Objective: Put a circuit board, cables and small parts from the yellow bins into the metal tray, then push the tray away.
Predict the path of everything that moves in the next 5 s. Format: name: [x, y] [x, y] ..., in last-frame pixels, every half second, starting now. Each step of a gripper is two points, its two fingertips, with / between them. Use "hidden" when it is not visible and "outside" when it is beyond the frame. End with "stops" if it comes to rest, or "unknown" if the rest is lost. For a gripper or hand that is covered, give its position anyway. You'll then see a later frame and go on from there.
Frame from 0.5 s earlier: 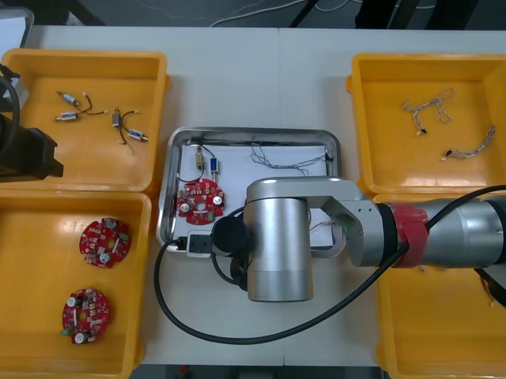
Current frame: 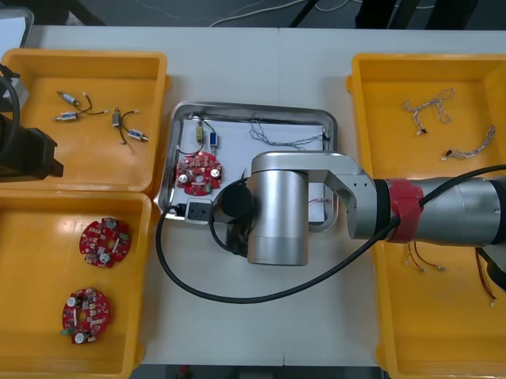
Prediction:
metal tray: [249, 166] [250, 147] [252, 128] [255, 115] [253, 104] [253, 93] stops
robot's right gripper: [238, 227]/[239, 219] [245, 202]/[245, 195] [247, 184]/[247, 178] [251, 172]/[251, 166] [244, 159]/[245, 153] [245, 146]/[245, 140] [244, 149]/[245, 132] [242, 156]/[243, 133] [244, 158]/[245, 132] [269, 157]/[276, 129] [317, 166]/[333, 144]

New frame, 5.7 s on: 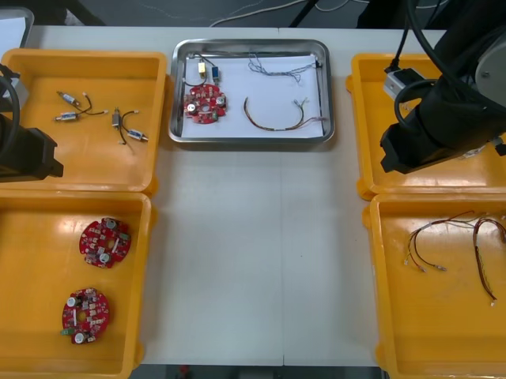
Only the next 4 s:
robot's right gripper: [384, 168]/[411, 160] [428, 180]/[458, 180] [459, 203]/[490, 207] [471, 210]/[502, 212] [471, 205]/[500, 210] [473, 208]/[501, 212] [474, 215]/[502, 219] stops

